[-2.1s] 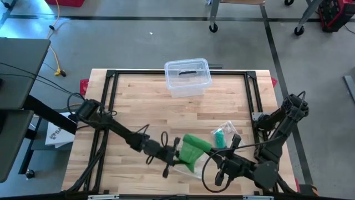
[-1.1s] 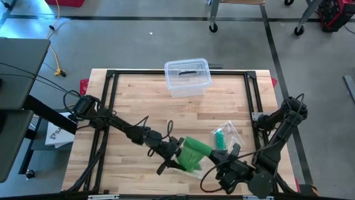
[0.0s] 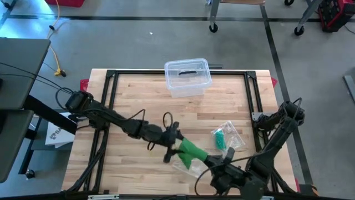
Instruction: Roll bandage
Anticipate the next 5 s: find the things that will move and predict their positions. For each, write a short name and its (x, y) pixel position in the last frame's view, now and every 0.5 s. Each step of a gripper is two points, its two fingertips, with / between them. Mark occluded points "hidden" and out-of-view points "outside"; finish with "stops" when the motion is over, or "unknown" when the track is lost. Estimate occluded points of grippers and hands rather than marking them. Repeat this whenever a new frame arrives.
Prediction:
green bandage: (191, 152) (199, 161) (197, 166) (198, 166) (199, 167) (200, 167) (200, 165) (198, 168) (196, 169) (196, 164) (196, 163)
robot's left gripper: (190, 143)/(188, 153) (195, 145)/(193, 154) (192, 145)/(190, 156) (192, 156)/(190, 161) (197, 147)/(197, 147) (192, 166)/(192, 166) (190, 166)/(187, 172) (180, 164)/(178, 171) (182, 162)/(180, 170) (185, 155)/(183, 163) (187, 154)/(185, 161)
robot's right gripper: (201, 157)/(201, 157) (208, 169)/(209, 169) (208, 171)/(208, 170) (204, 174)/(204, 173) (201, 184)/(201, 184) (206, 169)/(207, 168) (206, 169)/(206, 168) (207, 171)/(207, 171) (203, 173)/(203, 173) (202, 168)/(202, 167) (200, 168)/(200, 168)

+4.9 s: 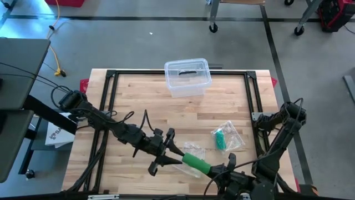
robot's left gripper: (186, 156)/(184, 163) (188, 156)/(186, 162) (185, 164)/(185, 164) (184, 163)/(183, 163) (182, 161)/(182, 162) (180, 157)/(180, 157) (180, 156)/(180, 156) (179, 158)/(179, 158) (179, 158)/(179, 158) (180, 157)/(180, 159) (179, 153)/(175, 160)
robot's right gripper: (200, 168)/(201, 168) (201, 168)/(201, 168) (202, 171)/(203, 166) (207, 183)/(206, 173) (205, 176)/(206, 166) (201, 171)/(203, 162) (199, 165)/(202, 157) (197, 167)/(199, 158) (198, 171)/(200, 161) (197, 163)/(197, 163) (198, 160)/(198, 160)

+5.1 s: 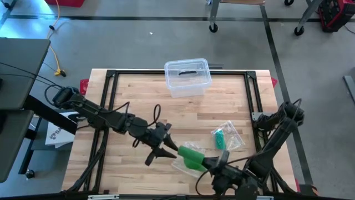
robot's left gripper: (180, 151)/(177, 158) (183, 145)/(181, 151) (185, 149)/(184, 153) (184, 154)/(184, 154) (181, 159)/(181, 159) (180, 157)/(179, 160) (182, 150)/(179, 155) (176, 161)/(176, 161) (175, 161)/(172, 164) (183, 148)/(179, 158) (180, 146)/(177, 155)
robot's right gripper: (198, 159)/(198, 159) (199, 162)/(199, 161) (198, 163)/(199, 162) (199, 164)/(200, 163) (201, 171)/(203, 162) (200, 165)/(200, 164) (200, 166)/(200, 166) (199, 168)/(199, 167) (201, 164)/(201, 164) stops

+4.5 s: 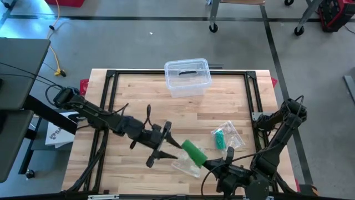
green bandage: (194, 153) (198, 159) (201, 163) stops
robot's left gripper: (183, 148)/(179, 158) (180, 146)/(177, 155) (178, 139)/(177, 148) (163, 149)/(162, 158) (159, 151)/(159, 159) (164, 155)/(163, 163) (166, 154)/(165, 162) (166, 154)/(165, 162) (166, 156)/(165, 164) (164, 167)/(160, 175) (167, 157)/(165, 165)
robot's right gripper: (201, 162)/(201, 162) (201, 162)/(201, 162) (202, 155)/(202, 155) (194, 158)/(195, 152) (198, 159)/(200, 149) (209, 162)/(211, 152) (207, 157)/(211, 149) (203, 156)/(208, 148) (201, 159)/(205, 151) (193, 152)/(198, 146) (192, 159)/(197, 154)

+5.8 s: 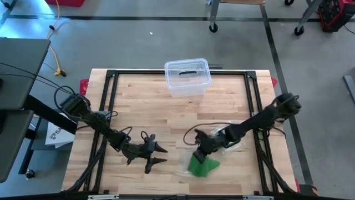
green bandage: (202, 165) (194, 131) (194, 138) (193, 139) (193, 139) (193, 138) (194, 138) (186, 139) (177, 141) (174, 146) (175, 153)
robot's left gripper: (168, 152)/(167, 160) (170, 147)/(170, 155) (178, 148)/(178, 158) (178, 148)/(180, 157) (182, 146)/(183, 153) (181, 142)/(183, 150) (184, 137)/(186, 145) (180, 143)/(180, 143) (164, 145)/(164, 145) (163, 146)/(163, 146) (162, 139)/(163, 139)
robot's right gripper: (194, 155)/(194, 155) (198, 132)/(199, 132) (199, 137)/(199, 137) (200, 137)/(200, 137) (200, 137)/(200, 137) (200, 137)/(200, 137) (200, 137)/(200, 137) (199, 142)/(199, 141) (195, 149)/(197, 139) (184, 152)/(185, 146) (179, 165)/(179, 165)

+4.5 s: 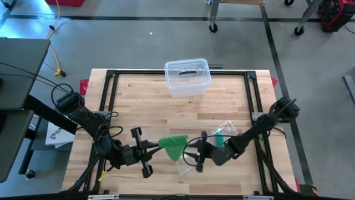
green bandage: (174, 146) (175, 153) (176, 153) (178, 147) (173, 156) (165, 171) (166, 169) (166, 177) (165, 183) (163, 177) (163, 167)
robot's left gripper: (163, 146)/(163, 146) (162, 139)/(163, 139) (170, 148)/(170, 148) (169, 153)/(169, 153) (158, 176)/(158, 176) (149, 177)/(149, 178) (153, 176)/(153, 176) (156, 176)/(156, 177) (152, 185)/(152, 186) (153, 174)/(153, 174) (151, 166)/(151, 166)
robot's right gripper: (184, 152)/(185, 146) (179, 165)/(179, 165) (182, 177)/(182, 177) (191, 138)/(191, 138) (184, 127)/(184, 127) (176, 154)/(176, 154) (179, 160)/(182, 151) (189, 150)/(195, 144) (187, 168)/(189, 158) (189, 189)/(188, 179) (189, 169)/(186, 171)

